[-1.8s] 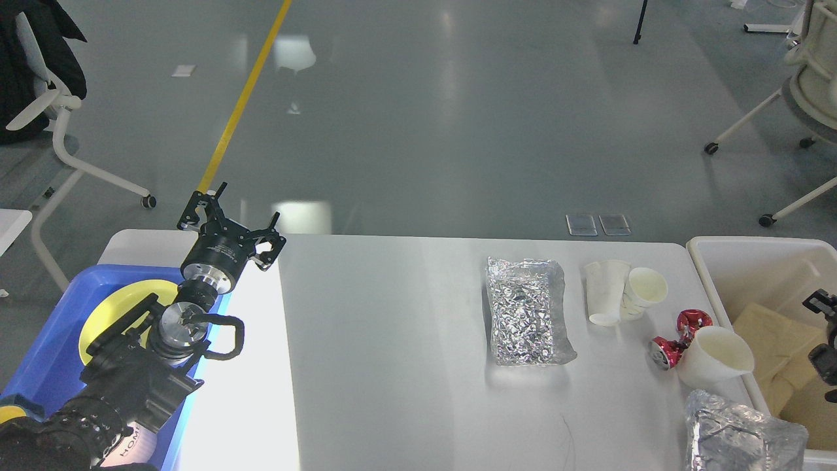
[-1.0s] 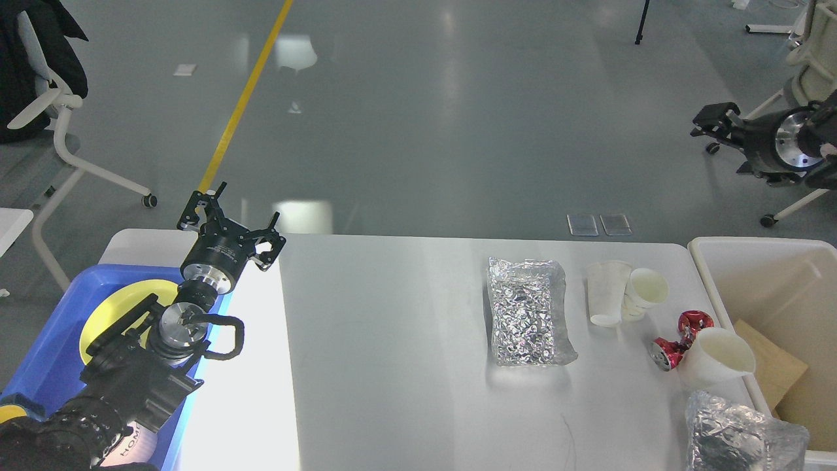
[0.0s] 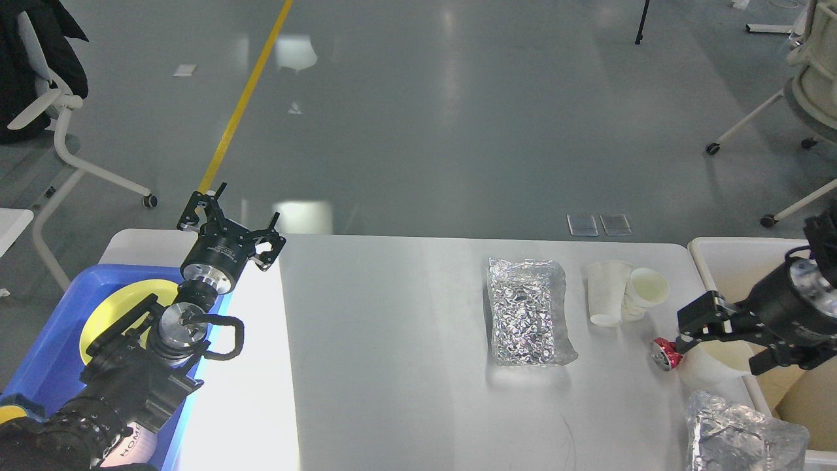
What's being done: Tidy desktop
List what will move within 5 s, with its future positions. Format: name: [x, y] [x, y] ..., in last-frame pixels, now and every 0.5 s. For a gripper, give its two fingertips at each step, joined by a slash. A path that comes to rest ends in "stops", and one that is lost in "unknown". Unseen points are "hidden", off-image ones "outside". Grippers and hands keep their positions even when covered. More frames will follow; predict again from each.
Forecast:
crumpled foil tray: [743, 442] [743, 442] [743, 442] [743, 442] [747, 445] [775, 427] [778, 272] [629, 215] [675, 233] [789, 247] [816, 278]
white paper cup: [715, 356] [715, 356] [715, 356] [715, 356] [715, 356] [715, 352] [732, 358] stops
robot's right gripper: [656, 338]/[723, 354] [762, 403]/[829, 442] [756, 428]/[818, 459] [772, 459]/[793, 469] [780, 469]/[780, 469] [822, 439]/[822, 439] [815, 258]/[815, 258] [646, 190]/[646, 190] [717, 220]/[717, 220] outside outside

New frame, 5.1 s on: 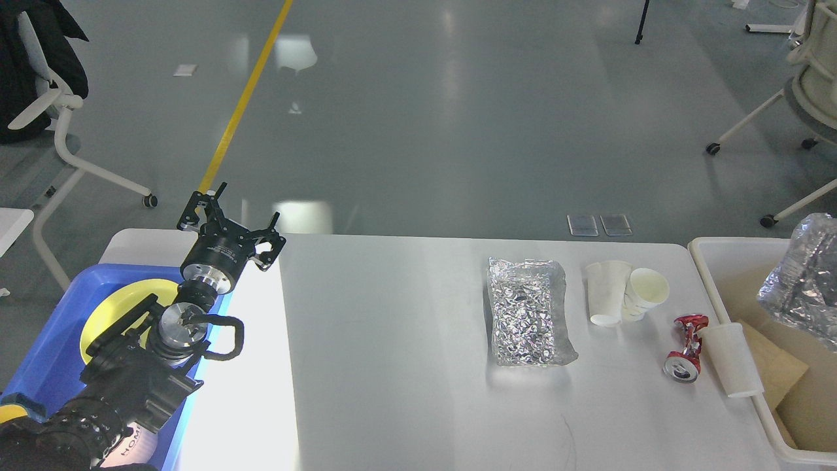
crumpled foil tray: [817, 281] [782, 395] stops
white paper cup: [732, 358] [732, 358] [732, 358] [732, 358] [732, 358] [732, 358] [732, 358] [732, 358] [730, 358] [724, 357] [758, 342]
robot's right gripper: outside outside [737, 156]/[786, 188] [603, 257]/[665, 273] [623, 305]/[686, 323] [729, 327]/[787, 354] [727, 342]/[781, 362] [712, 359]/[765, 376] [708, 361]/[751, 374] [726, 370]/[726, 370] [760, 349]/[760, 349]

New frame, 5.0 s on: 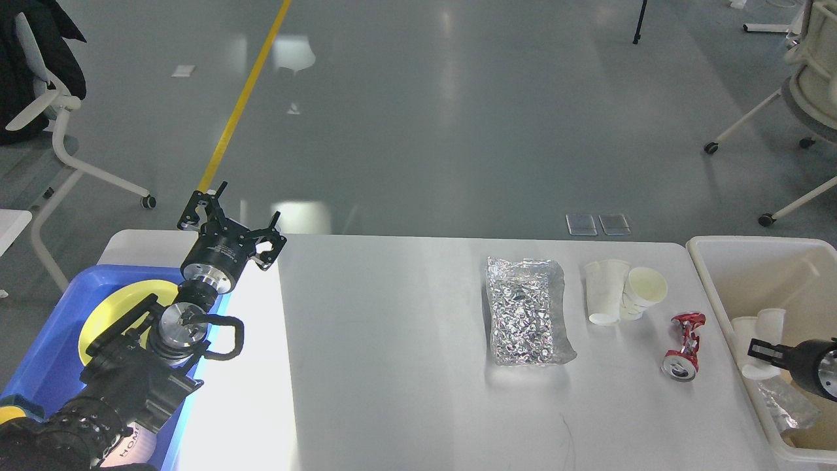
white paper cup: [758, 344] [718, 187] [608, 251] [742, 261] [829, 316] [821, 334] hidden hidden hidden hidden hidden
robot's right gripper: [759, 350]/[759, 350] [723, 199]/[723, 199] [597, 275]/[597, 275] [784, 253]/[784, 253] [831, 314]/outside [805, 325]/outside [791, 226]/outside [643, 164]/[695, 190] [565, 283]/[625, 290] [641, 301]/[696, 316] [674, 329]/[728, 346]

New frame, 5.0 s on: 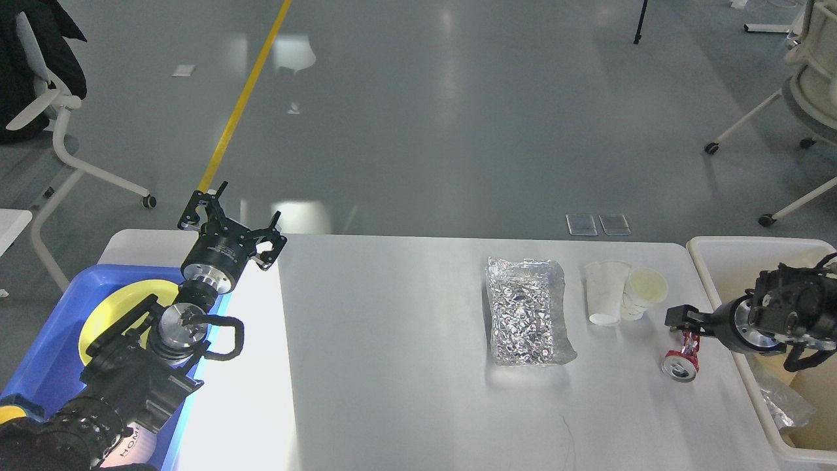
crushed red can: [684, 348] [684, 348] [684, 348] [687, 349] [715, 339] [750, 191] [676, 216] [801, 249] [814, 335] [766, 375] [765, 373]
robot's right gripper: [674, 329]/[728, 345] [670, 343]/[723, 361] [659, 356]/[708, 374] [678, 370]/[678, 370] [713, 361]/[713, 361] [729, 208]/[729, 208] [677, 248]/[677, 248] [819, 268]/[819, 268] [805, 321]/outside [803, 320]/outside [797, 318]/outside

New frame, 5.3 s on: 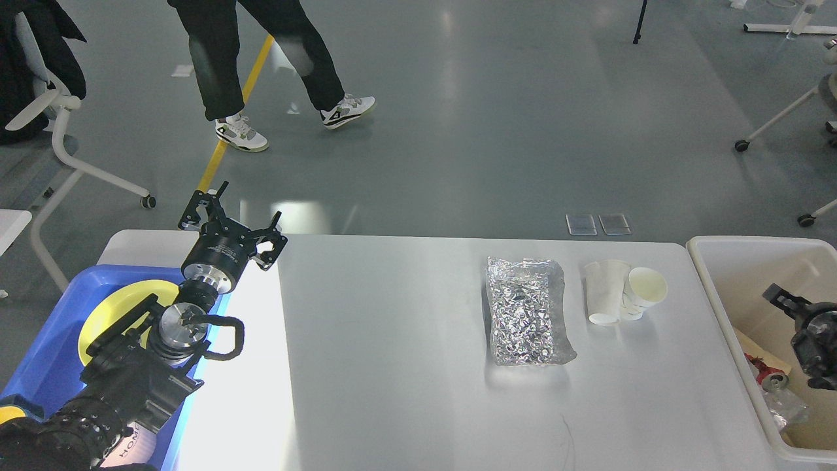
white printed paper cup: [643, 292] [643, 292] [643, 292] [643, 292] [643, 292] [643, 292] [644, 294] [645, 298] [649, 300] [658, 188] [649, 215]
robot's right gripper: [788, 304]/outside [762, 199]/[814, 227] [579, 131]/[628, 152] [546, 308]/[611, 306] [608, 274]/[663, 292] [657, 283]/[704, 310] [659, 296]/[693, 322] [668, 311]/[668, 311] [668, 310]/[668, 310] [683, 200]/[683, 200] [611, 250]/[611, 250]

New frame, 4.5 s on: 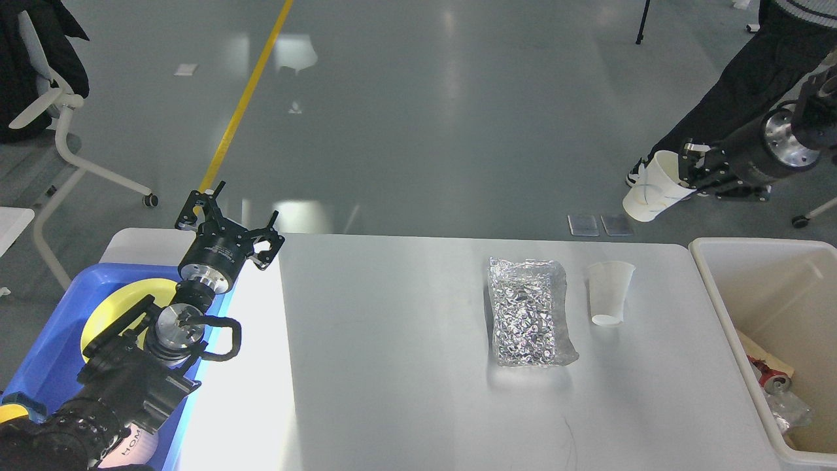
white printed paper cup: [658, 186] [649, 216] [745, 247] [802, 300] hidden hidden hidden hidden hidden hidden hidden
robot's right gripper: [682, 198]/[682, 198] [612, 249]/[612, 249] [784, 252]/[784, 252] [821, 296]/outside [829, 286]/outside [756, 104]/[805, 138] [575, 213]/[632, 231] [540, 302]/[597, 314] [551, 327]/[601, 346] [557, 349]/[596, 369] [566, 368]/[566, 368]

